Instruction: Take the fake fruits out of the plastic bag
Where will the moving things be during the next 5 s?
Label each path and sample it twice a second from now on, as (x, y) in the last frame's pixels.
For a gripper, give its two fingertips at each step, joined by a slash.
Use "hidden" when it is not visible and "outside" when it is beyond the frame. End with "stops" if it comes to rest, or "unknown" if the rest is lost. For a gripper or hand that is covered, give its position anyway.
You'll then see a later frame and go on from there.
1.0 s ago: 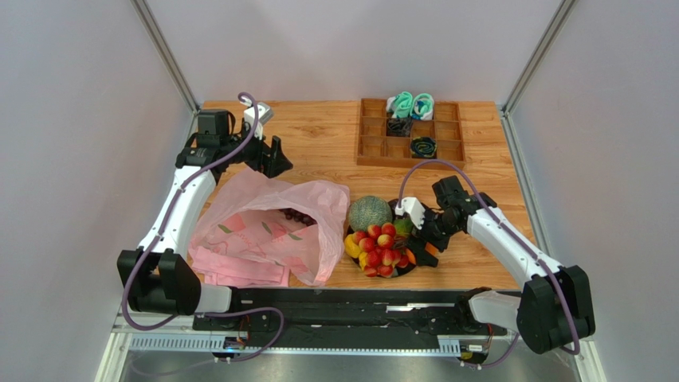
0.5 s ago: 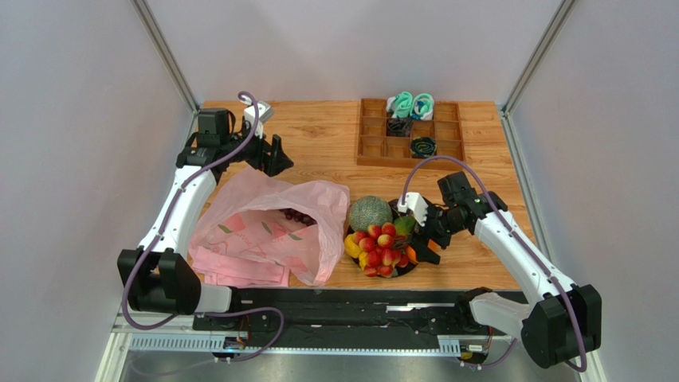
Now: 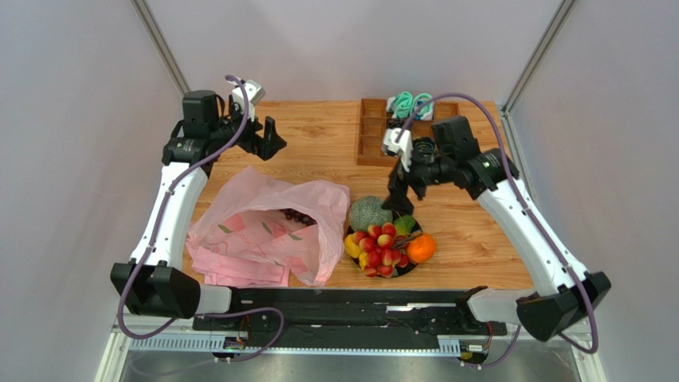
pink plastic bag: (272, 225) (272, 225) (273, 222) (282, 207) stops
bunch of dark purple grapes: (298, 216) (298, 216) hidden hidden hidden (298, 197) (316, 194) (376, 206) (383, 209) (379, 211) (376, 212)
robot's left gripper: (264, 127)/(286, 143) (227, 116)/(257, 123) (219, 124)/(251, 133) (227, 142)/(256, 151) (230, 151)/(259, 160) (216, 136)/(249, 146) (214, 132)/(247, 143) (219, 140)/(252, 152) (219, 147)/(251, 161) (221, 154)/(253, 168) (221, 155)/(253, 169)
robot's right gripper: (382, 207)/(389, 179) (307, 225)/(304, 205) (276, 244)/(275, 228) (290, 217)/(300, 200) (297, 211)/(298, 208) (300, 194)/(300, 193) (327, 198)/(327, 196) (384, 200)/(384, 199) (403, 216)/(403, 215) (391, 214)/(391, 213) (389, 217)/(389, 216)

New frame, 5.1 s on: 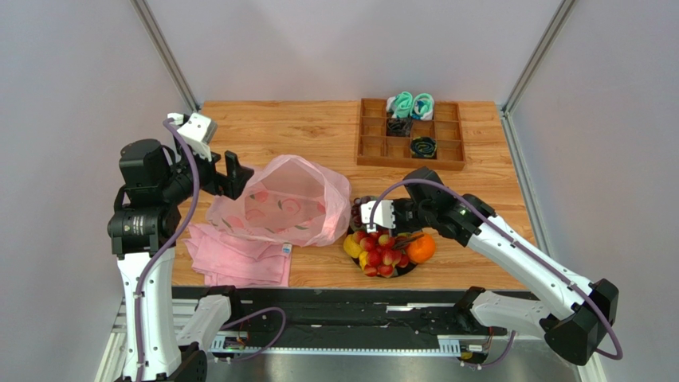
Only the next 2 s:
robot's right gripper: (389, 217)/(389, 216) (393, 224)/(391, 207) (396, 231)/(393, 197) (400, 216)/(402, 179) (427, 156)/(457, 140)

